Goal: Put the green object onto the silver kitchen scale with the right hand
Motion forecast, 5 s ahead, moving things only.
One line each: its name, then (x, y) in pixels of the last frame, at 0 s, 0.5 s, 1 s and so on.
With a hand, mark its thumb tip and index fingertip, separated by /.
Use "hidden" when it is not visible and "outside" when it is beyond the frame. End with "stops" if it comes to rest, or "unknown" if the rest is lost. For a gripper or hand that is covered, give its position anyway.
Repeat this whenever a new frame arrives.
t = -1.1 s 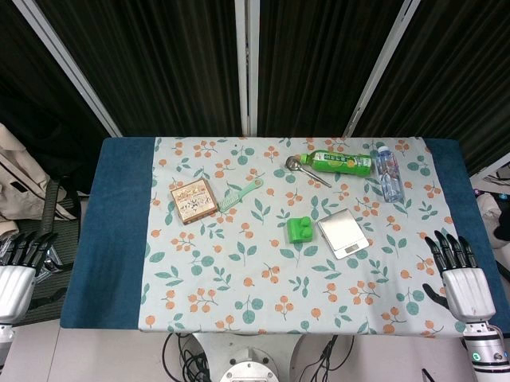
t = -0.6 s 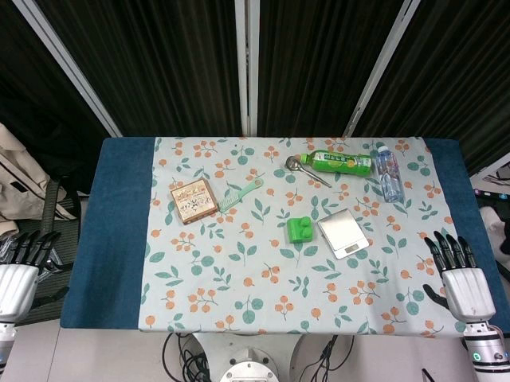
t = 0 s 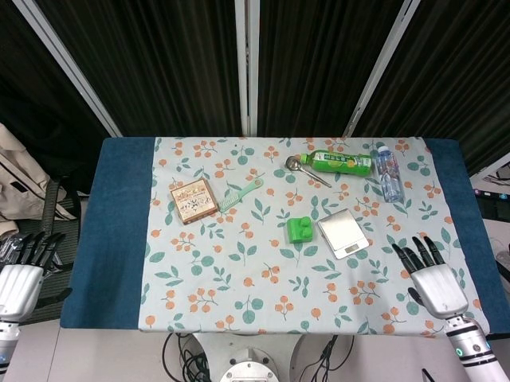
left robot hand: (71, 290)/(65, 235) (67, 290)/(59, 236) (66, 290)/(58, 236) (65, 290)/(56, 236) (65, 290)/(56, 236) (64, 290)/(55, 236) (64, 290)/(54, 236) (64, 289)/(53, 234) (61, 287)/(49, 232) (55, 287)/(40, 234) (54, 287)/(38, 234)
right robot hand: (410, 289)/(393, 244) (382, 286)/(360, 246) (367, 281)/(349, 247) (359, 280)/(343, 250) (355, 278)/(340, 252) (352, 275)/(338, 253) (351, 273)/(337, 252) (347, 266)/(331, 238) (322, 255)/(304, 213) (293, 248)/(279, 205) (294, 242)/(283, 201)

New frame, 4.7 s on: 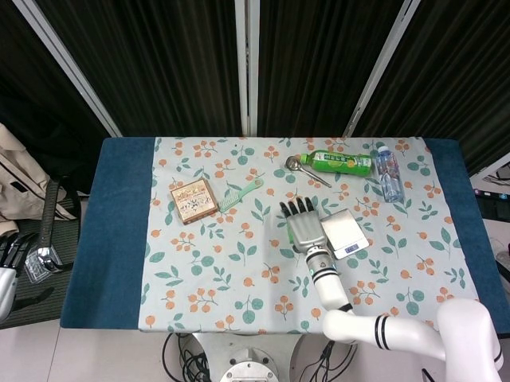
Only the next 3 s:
green toy block: (300, 230) (298, 228) (313, 222) (338, 220) (345, 224) stops
right robot hand: (293, 245)/(280, 202) (295, 241)/(284, 200) (313, 234)/(305, 193) (339, 233)/(331, 191) (347, 236)/(339, 196) (344, 236)/(335, 197) (360, 232)/(353, 186)

